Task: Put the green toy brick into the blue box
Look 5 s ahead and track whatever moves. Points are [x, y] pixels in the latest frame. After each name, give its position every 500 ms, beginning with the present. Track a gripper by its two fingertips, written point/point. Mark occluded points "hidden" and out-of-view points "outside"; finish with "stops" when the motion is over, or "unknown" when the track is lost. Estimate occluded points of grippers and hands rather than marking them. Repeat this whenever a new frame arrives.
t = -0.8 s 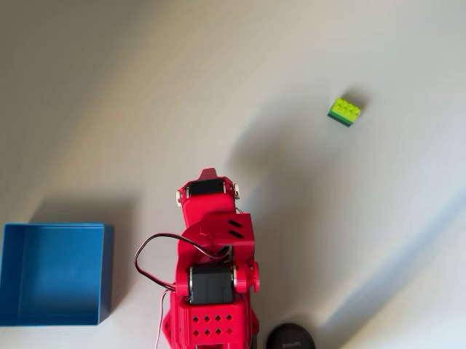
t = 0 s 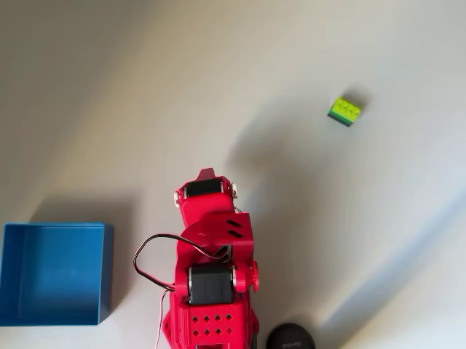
red robot gripper: [207, 169]/[208, 174] [207, 158]/[208, 164] [230, 120]/[230, 127] [294, 106]/[289, 121] [348, 94]/[336, 118] [354, 94]/[335, 126] [353, 97]/[336, 125] [348, 100]/[333, 124] [327, 98]/[315, 122] [305, 95]/[297, 119] [252, 107]/[250, 130]

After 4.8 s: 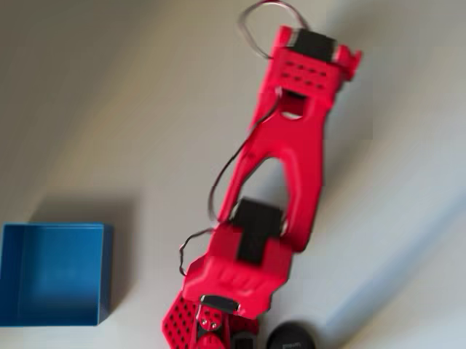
red robot gripper: [293, 94]/[286, 118] [192, 126]/[195, 147] [99, 164]/[111, 183] [35, 230]/[55, 242] [16, 269]/[39, 277] [25, 261]/[51, 268] [32, 251]/[61, 258] [28, 235]/[64, 248] [100, 151]/[117, 173] [176, 133]/[180, 150] [203, 148]/[204, 155]

